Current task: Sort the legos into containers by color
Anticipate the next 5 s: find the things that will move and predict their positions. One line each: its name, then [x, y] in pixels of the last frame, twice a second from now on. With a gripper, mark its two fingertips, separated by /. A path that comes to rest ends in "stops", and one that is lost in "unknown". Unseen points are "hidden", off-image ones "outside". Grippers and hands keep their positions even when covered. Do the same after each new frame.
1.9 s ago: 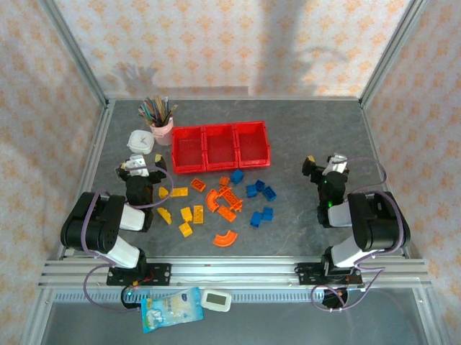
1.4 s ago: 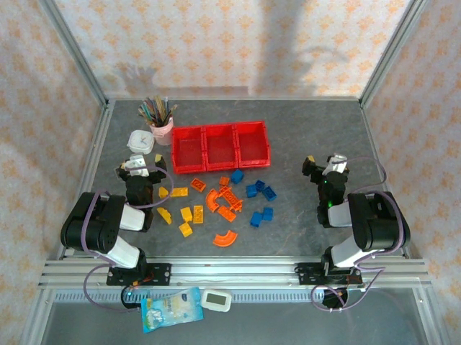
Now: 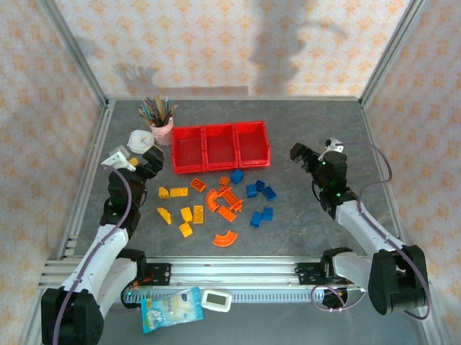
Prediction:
robot's left gripper: [134, 158]/[151, 145] [182, 175]/[203, 168] [188, 183]/[212, 179] [188, 188]/[208, 185] [194, 180]/[211, 176] [193, 183]/[204, 180] [194, 178]/[201, 176] [184, 151]/[192, 149] [181, 143]/[191, 140] [179, 149]/[193, 146] [197, 180]/[214, 180]
robot's right gripper: [297, 146]/[317, 156] [260, 166]/[282, 169] [243, 183]/[265, 184] [240, 180]/[261, 180] [239, 179]/[261, 179] [239, 179]/[261, 178] [239, 177]/[261, 176] [234, 165]/[256, 165] [233, 162]/[255, 163] [235, 165]/[257, 165] [240, 184]/[260, 185]

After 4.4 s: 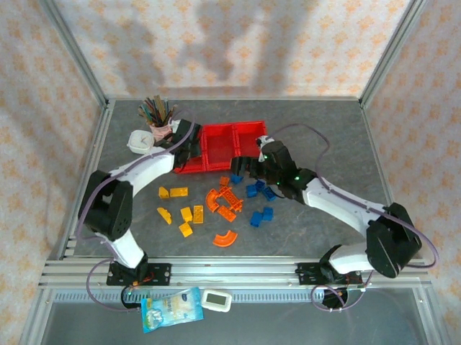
orange curved brick: [212, 200] [212, 200] [212, 200] [211, 200] [211, 200] [210, 199] hidden hidden [188, 149] stops
robot's left gripper: [178, 147]/[192, 143] [196, 175]/[212, 174] [201, 191]/[219, 193] [202, 194]/[217, 196] [208, 194]/[216, 195] [200, 185]/[207, 186] [173, 148]/[181, 146] [167, 140]/[174, 138] [171, 138]/[183, 135] [181, 136]/[196, 134] [200, 175]/[217, 173]
robot's right gripper: [234, 162]/[257, 163] [240, 183]/[260, 184] [239, 185]/[259, 187] [239, 186]/[259, 188] [239, 186]/[259, 188] [236, 180]/[256, 183] [223, 168]/[243, 171] [219, 160]/[240, 162] [219, 160]/[240, 162] [225, 161]/[246, 162] [249, 178]/[271, 181]

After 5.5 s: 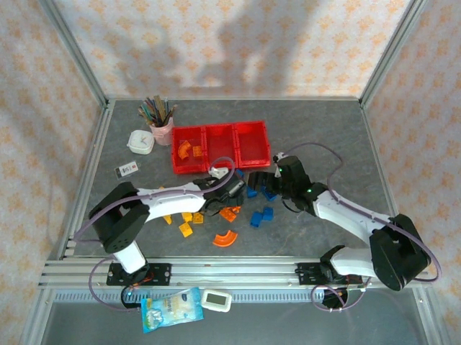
orange lego chassis piece: [230, 198] [230, 199] [228, 201] [226, 201] [224, 189] hidden [192, 147] [190, 147] [188, 148] stops
robot's left gripper: [216, 196]/[237, 192] [220, 194]/[238, 190] [219, 197]/[232, 194] [222, 196]/[230, 194] [220, 182]/[227, 179] [185, 149]/[192, 147] [183, 135]/[191, 133] [180, 135]/[192, 133] [195, 145]/[210, 143] [213, 172]/[227, 172] [216, 179]/[230, 179]
robot's right gripper: [252, 179]/[273, 182] [253, 178]/[275, 181] [254, 178]/[275, 181] [253, 178]/[275, 180] [248, 170]/[268, 172] [233, 168]/[253, 169] [232, 163]/[253, 165] [233, 163]/[254, 164] [247, 171]/[267, 174] [249, 176]/[268, 179] [249, 175]/[268, 179]

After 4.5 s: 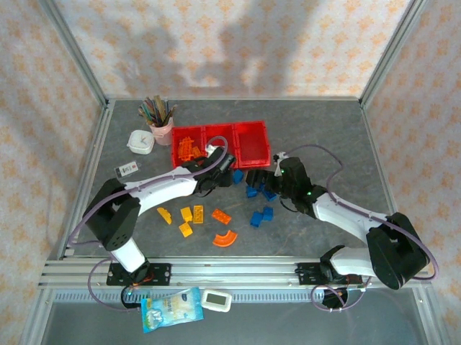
robot's left gripper: [213, 172]/[227, 172] [216, 179]/[230, 180] [220, 176]/[232, 177] [218, 178]/[229, 179] [215, 179]/[224, 179] [190, 157]/[199, 155] [179, 139]/[188, 137] [179, 140]/[192, 137] [191, 176]/[205, 173] [212, 212]/[226, 209] [214, 221]/[230, 217]
robot's right gripper: [249, 176]/[268, 180] [249, 175]/[268, 179] [250, 174]/[269, 177] [250, 174]/[269, 177] [251, 172]/[271, 175] [239, 165]/[260, 167] [236, 163]/[257, 165] [237, 164]/[258, 165] [241, 179]/[262, 179] [245, 198]/[265, 196] [249, 193]/[271, 192]

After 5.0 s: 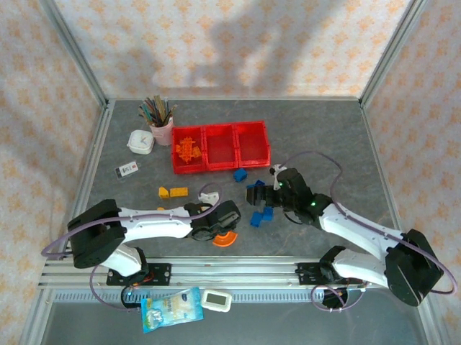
robot's left gripper: [214, 221]/[230, 217] [218, 212]/[233, 207] [217, 209]/[231, 206] [221, 209]/[231, 207] [220, 204]/[228, 203] [190, 163]/[197, 160] [183, 138]/[190, 135] [186, 136]/[196, 132] [190, 147]/[202, 145] [217, 198]/[234, 202] [227, 223]/[245, 231]
robot's right gripper: [249, 192]/[271, 192] [255, 189]/[277, 189] [256, 188]/[277, 189] [256, 187]/[277, 188] [255, 183]/[276, 184] [244, 173]/[265, 174] [242, 170]/[263, 171] [242, 173]/[262, 174] [244, 177]/[265, 177] [256, 194]/[277, 195] [262, 204]/[282, 207]

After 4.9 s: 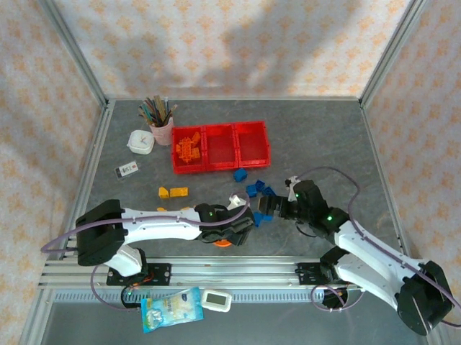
orange curved brick: [225, 239] [225, 239] [223, 238] [218, 226] [204, 186] [190, 147] stops
robot's left gripper: [227, 221]/[244, 229] [225, 227]/[242, 235] [228, 228]/[238, 234] [225, 220]/[233, 223] [205, 170]/[214, 170] [183, 137]/[191, 135] [182, 136]/[194, 131] [188, 140]/[202, 135] [220, 176]/[237, 172] [241, 186]/[260, 183] [244, 186]/[261, 184]
robot's right gripper: [261, 203]/[281, 206] [262, 203]/[282, 207] [262, 203]/[282, 206] [262, 203]/[282, 206] [252, 186]/[271, 189] [243, 174]/[262, 176] [244, 173]/[263, 175] [249, 171]/[270, 174] [266, 178]/[287, 184] [276, 180]/[296, 189] [276, 180]/[295, 189]

